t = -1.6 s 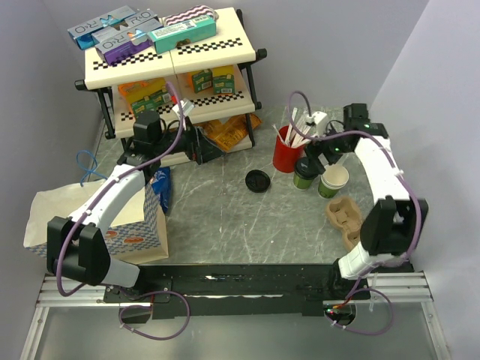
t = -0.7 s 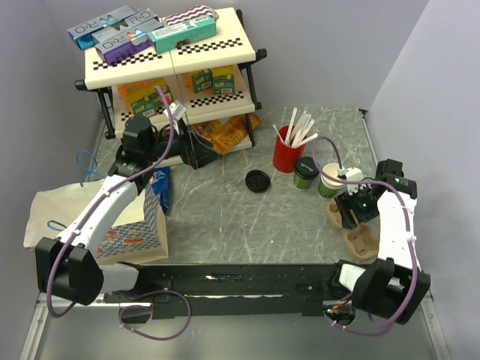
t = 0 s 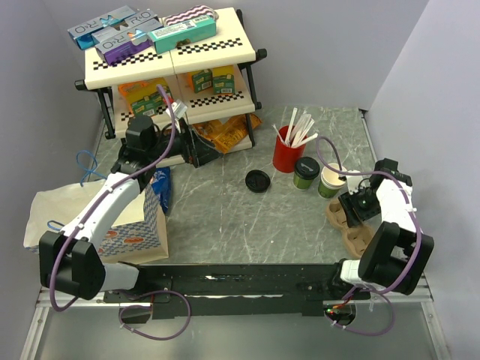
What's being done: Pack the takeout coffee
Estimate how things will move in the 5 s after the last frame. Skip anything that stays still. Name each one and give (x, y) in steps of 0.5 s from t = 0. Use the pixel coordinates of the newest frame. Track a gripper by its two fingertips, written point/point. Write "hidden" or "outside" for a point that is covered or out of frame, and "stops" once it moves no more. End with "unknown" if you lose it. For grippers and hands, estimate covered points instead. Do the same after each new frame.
brown pulp cup carrier: (353, 228) (352, 228) (351, 228) (351, 228) (350, 228) (355, 227) (372, 222) (379, 217) (364, 225) (360, 229) (359, 228)
stack of brown pulp cup carriers: (353, 230) (352, 230) (351, 230) (351, 230) (351, 230) (354, 230) (359, 236) (361, 241) (358, 237) stops
robot's left gripper: (214, 145)/(223, 154) (214, 145)/(224, 154) (214, 145)/(224, 154) (215, 146)/(224, 154) (215, 147)/(225, 154) (216, 144)/(225, 151) (218, 142)/(227, 148) (218, 141)/(227, 148) (218, 141)/(227, 149) (229, 146)/(237, 155) (261, 145)/(273, 160)
robot's right gripper: (349, 225)/(361, 219) (349, 226)/(361, 220) (348, 227)/(359, 221) (346, 229)/(357, 222) (347, 230)/(356, 225) (351, 230)/(358, 226) (367, 232)/(374, 228) (376, 213)/(383, 211) (362, 232)/(369, 230) stops

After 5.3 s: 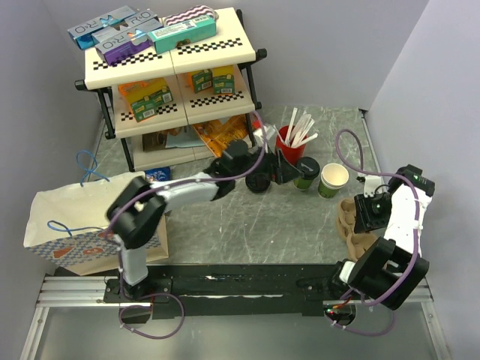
robot's left gripper: (291, 167)/(303, 174) (317, 204)/(326, 206) (330, 222)/(338, 224) (335, 229)/(344, 231) (338, 228)/(346, 229) (339, 228)/(348, 228) (340, 228)/(347, 228) (338, 229)/(346, 228) (338, 229)/(346, 228) stops

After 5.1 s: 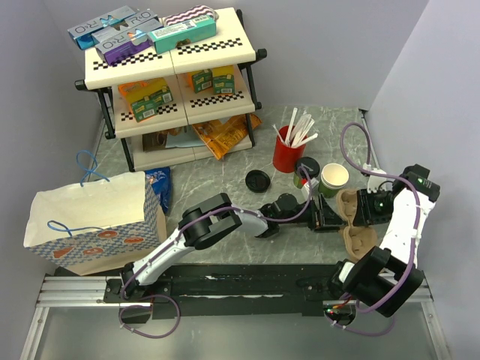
brown pulp cup carrier: (357, 223) (361, 224) (362, 215) (363, 206) (344, 202) (324, 214) (325, 227) (337, 228) (334, 227) (328, 224) (322, 221)
stack of brown pulp cup carriers: (357, 227) (358, 231) (358, 231) (359, 231) (362, 234) (365, 236) (365, 236) (365, 236) (368, 236) (371, 235) (373, 235)
robot's left gripper: (338, 227)/(346, 223) (336, 231)/(348, 226) (334, 232)/(346, 227) (333, 227)/(342, 228) (307, 214)/(313, 227) (278, 172)/(283, 195) (215, 94)/(233, 125) (207, 99)/(225, 124) (191, 82)/(213, 109) (177, 72)/(201, 98) (126, 57)/(159, 82)
robot's right gripper: (354, 224)/(361, 223) (358, 227)/(366, 225) (359, 221)/(367, 220) (361, 206)/(370, 204) (343, 196)/(350, 192) (318, 217)/(324, 213) (317, 233)/(323, 230) (338, 232)/(344, 230) (323, 224)/(329, 221) (320, 219)/(325, 216) (317, 222)/(323, 217)

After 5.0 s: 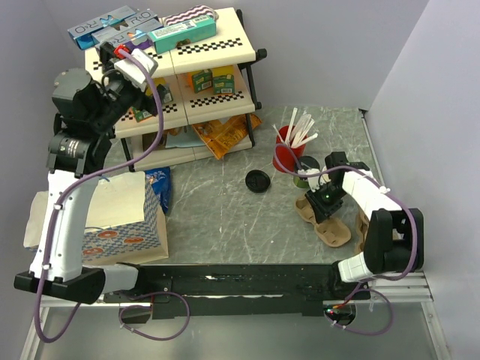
checkered paper bag with blue handles: (99, 223) (99, 223) (99, 223) (99, 223) (99, 223) (100, 220) (121, 218) (143, 216) (153, 215) stops
robot's left gripper: (134, 56)/(167, 82) (39, 81)/(79, 104) (16, 145)/(52, 161) (34, 160)/(64, 181) (43, 162)/(66, 188) (54, 172)/(68, 188) (67, 182)/(68, 183) (107, 174)/(107, 174) (130, 155)/(130, 155) (118, 129)/(132, 147) (121, 161)/(132, 180)
robot's right gripper: (318, 221)/(323, 217) (314, 219)/(324, 211) (296, 199)/(311, 184) (290, 195)/(303, 180) (288, 199)/(301, 185) (286, 200)/(298, 186) (283, 196)/(296, 182) (282, 192)/(294, 179) (285, 181)/(300, 165) (280, 190)/(292, 174) (281, 201)/(292, 185)

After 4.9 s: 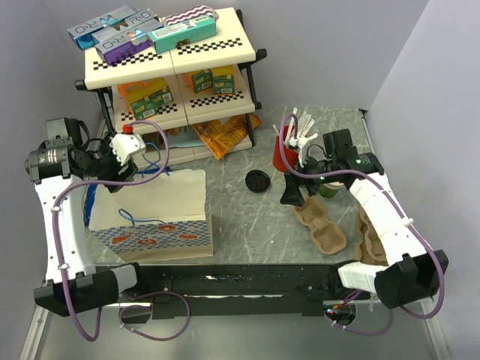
brown pulp cup carrier: (320, 224) (320, 224) (320, 224) (320, 224) (320, 224) (320, 224) (320, 224) (319, 221) (315, 209) (280, 158) (215, 168)
checkered paper bag with blue handles: (153, 215) (155, 212) (173, 194) (175, 178) (183, 189) (187, 192) (191, 196) (193, 197) (192, 194) (191, 195) (198, 195)
robot's left gripper: (122, 160)/(133, 179) (124, 177)/(125, 180) (136, 166)/(136, 166) (136, 159)/(136, 159) (148, 167)/(148, 167) (154, 173)/(154, 173) (149, 183)/(149, 183) (151, 188)/(151, 188) (157, 180)/(157, 180) (163, 180)/(163, 180) (171, 178)/(171, 178)
robot's right gripper: (280, 201)/(292, 185) (281, 205)/(293, 189) (291, 205)/(303, 188) (308, 229)/(317, 219) (316, 228)/(324, 221) (316, 230)/(326, 223) (314, 229)/(323, 223) (315, 227)/(321, 223) (314, 219)/(319, 212) (284, 166)/(286, 154) (216, 178)/(214, 165)

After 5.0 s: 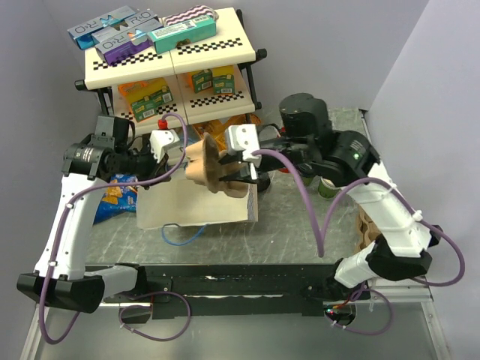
brown pulp cup carrier: (215, 166) (207, 187) (208, 202) (219, 209) (231, 216) (235, 219) (235, 220) (235, 222) (235, 222) hidden hidden
checkered paper bag with blue handles: (197, 195) (201, 195) (210, 200) (219, 204) (225, 209) (228, 211) (230, 212) (232, 212) (232, 212) (229, 212) (219, 207)
robot's left gripper: (171, 178)/(171, 178) (175, 181)/(175, 181) (177, 186)/(177, 186) (184, 194)/(184, 194) (190, 199)/(190, 199) (193, 198)/(193, 198) (196, 197)/(197, 198) (196, 197)/(196, 198) (194, 194)/(195, 196) (186, 189)/(186, 189) (173, 188)/(174, 195)
robot's right gripper: (218, 178)/(216, 165) (207, 192)/(203, 180) (213, 205)/(209, 194) (226, 209)/(221, 200) (236, 213)/(231, 205) (250, 219)/(246, 211) (249, 220)/(244, 213) (250, 225)/(240, 210) (252, 215)/(241, 189) (265, 156)/(277, 125) (290, 156)/(306, 137)

